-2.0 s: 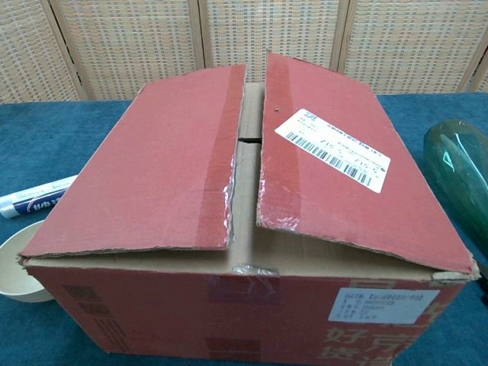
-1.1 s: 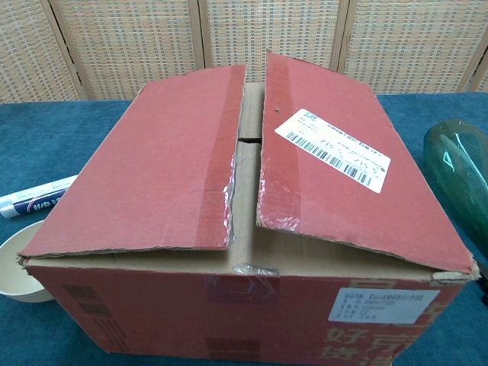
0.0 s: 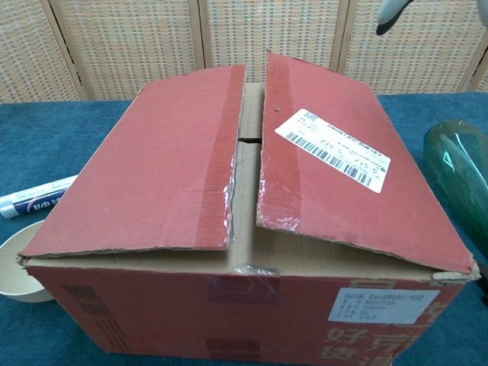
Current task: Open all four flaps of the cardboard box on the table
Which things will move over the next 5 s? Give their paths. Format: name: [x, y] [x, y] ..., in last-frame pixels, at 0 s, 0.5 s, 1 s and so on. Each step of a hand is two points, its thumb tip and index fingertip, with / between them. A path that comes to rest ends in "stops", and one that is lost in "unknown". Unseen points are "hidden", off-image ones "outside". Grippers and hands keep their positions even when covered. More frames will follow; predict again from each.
right robot hand: [477, 0]/[380, 22] [359, 0]/[275, 57] [303, 18]/[230, 76] [293, 43]/[226, 98] [297, 52]/[235, 106] [306, 46]/[246, 102] [329, 17]/[267, 71] [368, 0]/[301, 31] [393, 0]/[319, 5] outside outside

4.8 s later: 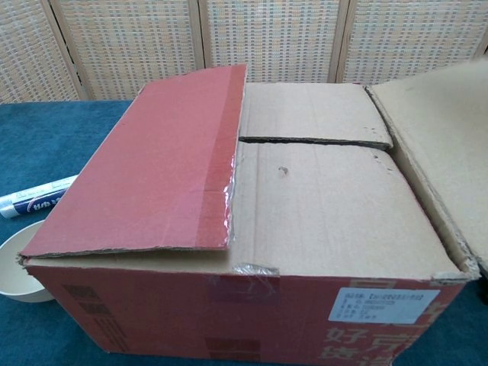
left robot hand: outside [0, 91]/[17, 49] [24, 78]/[82, 29] [99, 83]/[180, 39] [188, 94]/[239, 79] [259, 103]/[271, 115] [265, 111]/[258, 123] [255, 95]/[237, 111] [235, 53]/[212, 72] [181, 8]/[156, 18] outside

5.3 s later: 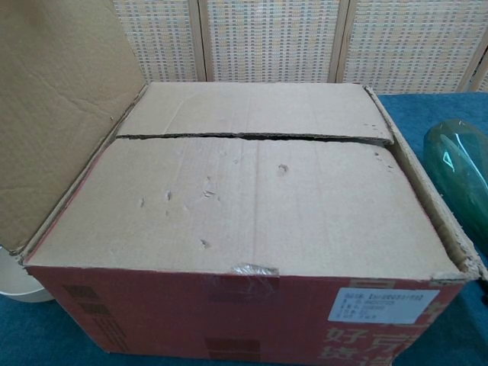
left robot hand: outside outside outside [25, 59]/[82, 19] [100, 107]/[155, 27] [138, 120]/[186, 42] [151, 136]/[198, 58] [163, 137]/[206, 58] [165, 92]/[203, 34] [159, 24]/[192, 4] [159, 8]/[189, 0]

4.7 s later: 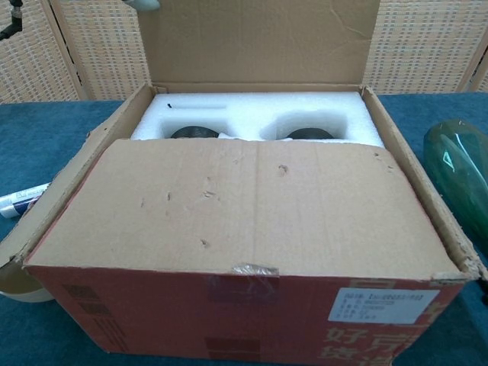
left robot hand: [158, 5]/[191, 0] [159, 10]/[188, 0] [156, 8]/[169, 11] [155, 23]/[150, 56] [167, 66]/[159, 107] [172, 89]/[158, 126] [180, 118]/[164, 138] [186, 121]/[169, 140] [177, 72]/[167, 117] [153, 18]/[173, 86] [134, 0]/[182, 56]

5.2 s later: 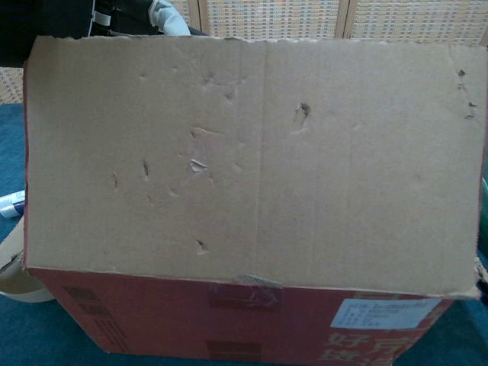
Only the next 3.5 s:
left robot hand: [130, 0]/[185, 44] [46, 0]/[137, 19] [0, 11]/[41, 28] [0, 66]/[7, 74] [0, 128]/[2, 122] [0, 114]/[23, 113] outside outside

